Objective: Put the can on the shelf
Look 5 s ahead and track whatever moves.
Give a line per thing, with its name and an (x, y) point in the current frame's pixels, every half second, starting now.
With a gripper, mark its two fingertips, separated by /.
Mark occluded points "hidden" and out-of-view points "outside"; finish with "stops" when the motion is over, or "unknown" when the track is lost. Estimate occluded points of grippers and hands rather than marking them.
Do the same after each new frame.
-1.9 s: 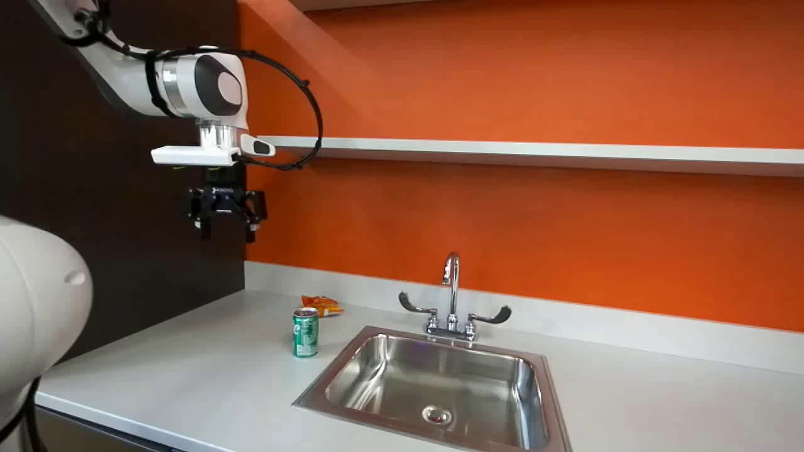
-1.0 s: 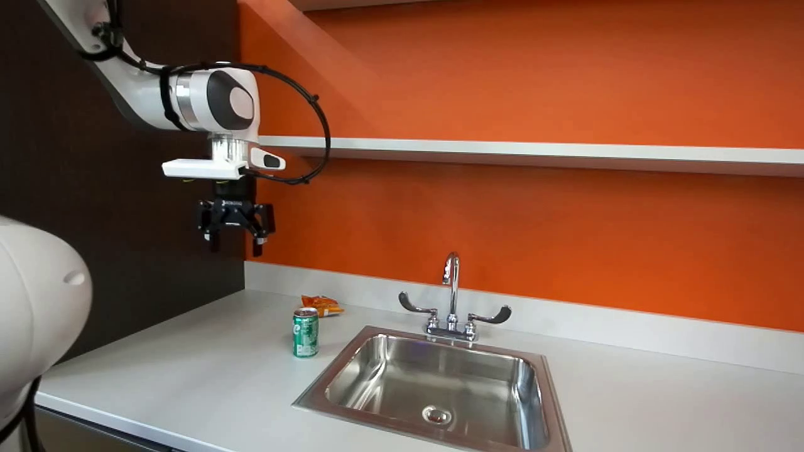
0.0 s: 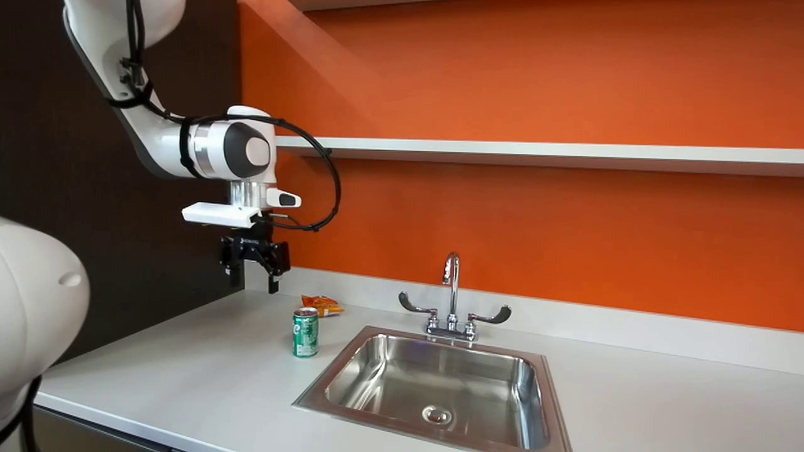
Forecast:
gripper: (274, 291)/(237, 287) (281, 305)/(245, 300) (285, 322)/(250, 317) (295, 337)/(262, 331) (304, 337)/(272, 330) (312, 332)/(282, 326) (315, 328)/(287, 322) (316, 326)/(289, 320) (317, 327)/(290, 320) (315, 328)/(293, 322) (315, 328)/(297, 323)

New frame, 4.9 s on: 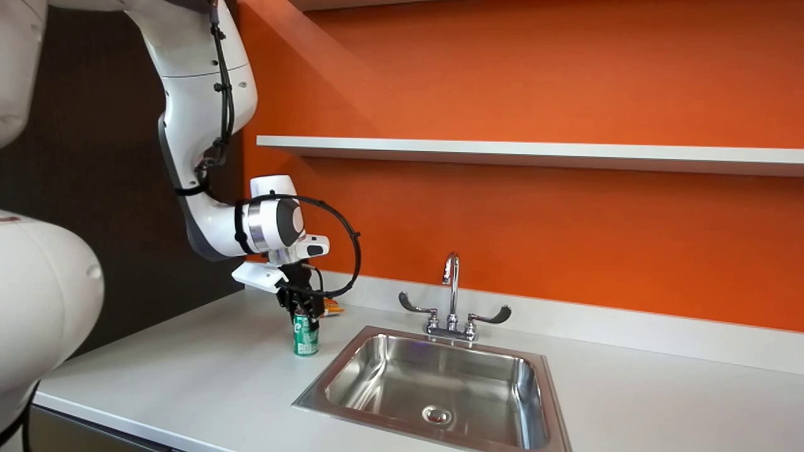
green soda can: (305, 331) (302, 329) (297, 310) (284, 282) (271, 254) (259, 213) (253, 168) (261, 119) (275, 92) (292, 87) (307, 97)
gripper: (315, 328)/(297, 323) (312, 324)/(294, 319) (306, 306)/(288, 301) (294, 283)/(275, 280) (282, 250)/(263, 247) (269, 210)/(248, 209) (264, 161)/(242, 162) (271, 106)/(249, 108) (286, 74)/(264, 78) (305, 76)/(284, 80) (319, 89)/(299, 92)

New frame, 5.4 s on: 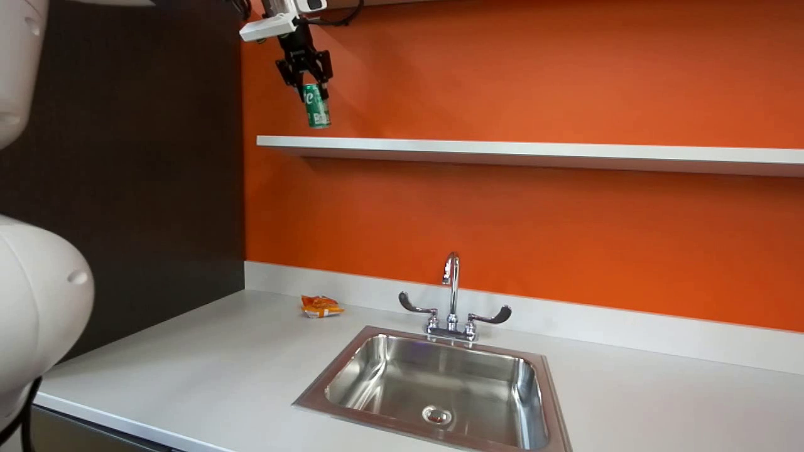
green soda can: (317, 105) (323, 113) (330, 117) (337, 120) (343, 122) stops
gripper: (327, 99)/(308, 101) (334, 106)/(316, 109) (338, 112)/(320, 114) (342, 112)/(321, 115) (348, 110)/(321, 113) (344, 103)/(317, 106) (337, 90)/(309, 94) (323, 84)/(294, 88) (305, 86)/(274, 91) (287, 116)/(255, 119) (283, 176)/(248, 176)

